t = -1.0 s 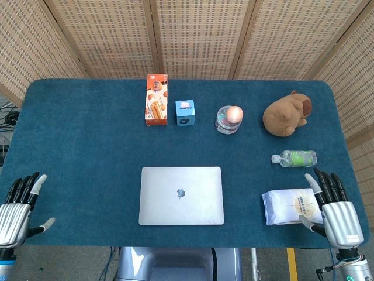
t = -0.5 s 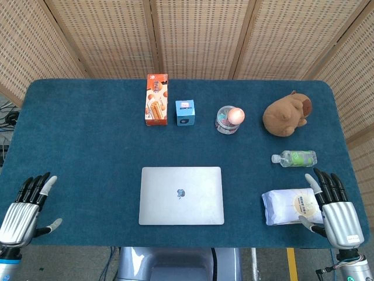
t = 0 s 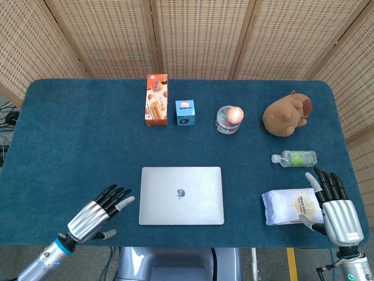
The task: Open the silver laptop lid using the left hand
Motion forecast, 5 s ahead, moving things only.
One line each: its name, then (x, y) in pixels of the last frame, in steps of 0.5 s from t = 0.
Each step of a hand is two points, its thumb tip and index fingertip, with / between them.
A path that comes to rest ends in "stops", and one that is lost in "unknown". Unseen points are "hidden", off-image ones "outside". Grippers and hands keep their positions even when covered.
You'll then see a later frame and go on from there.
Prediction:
silver laptop: (181, 196) (181, 196) (181, 196) (181, 196) (182, 196) (183, 192) (183, 184) (182, 176) stops
left robot hand: (115, 231)/(134, 198) (155, 234)/(183, 210) (171, 231)/(199, 208) (178, 229)/(205, 205) (184, 227)/(210, 203) (187, 222)/(211, 201) (187, 208)/(210, 190) (185, 188)/(208, 169) (184, 185)/(206, 164) (183, 180)/(205, 160) (181, 178)/(204, 158)
right robot hand: (300, 215)/(306, 173) (299, 215)/(304, 173) (299, 215)/(305, 173) (299, 216)/(305, 173) (299, 216)/(305, 173) (299, 216)/(306, 173) (298, 217)/(303, 173) (294, 218)/(296, 175) (277, 217)/(269, 184) (252, 214)/(236, 200) (233, 215)/(216, 206)

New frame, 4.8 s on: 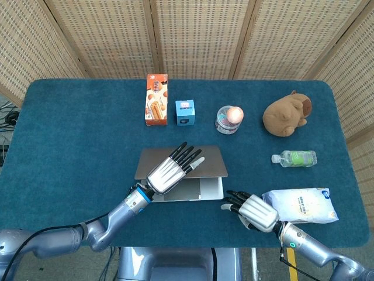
silver laptop: (181, 174) (181, 174) (180, 174) (180, 174) (180, 174) (180, 170) (180, 164) (180, 158) stops
left robot hand: (181, 178)/(204, 158) (180, 177)/(203, 157) (178, 175)/(200, 154) (178, 174)/(201, 153) (179, 164)/(201, 143) (180, 148)/(200, 125) (179, 132)/(196, 108) (177, 122)/(191, 97) (178, 125)/(194, 99) (166, 130)/(182, 96) (147, 132)/(160, 89)
right robot hand: (239, 215)/(221, 207) (224, 214)/(207, 205) (221, 208)/(205, 198) (221, 207)/(205, 197) (220, 208)/(205, 199) (218, 209)/(203, 200) (216, 210)/(201, 201) (217, 209)/(201, 200) (217, 206)/(202, 196) (227, 198)/(211, 184) (242, 187)/(224, 172)

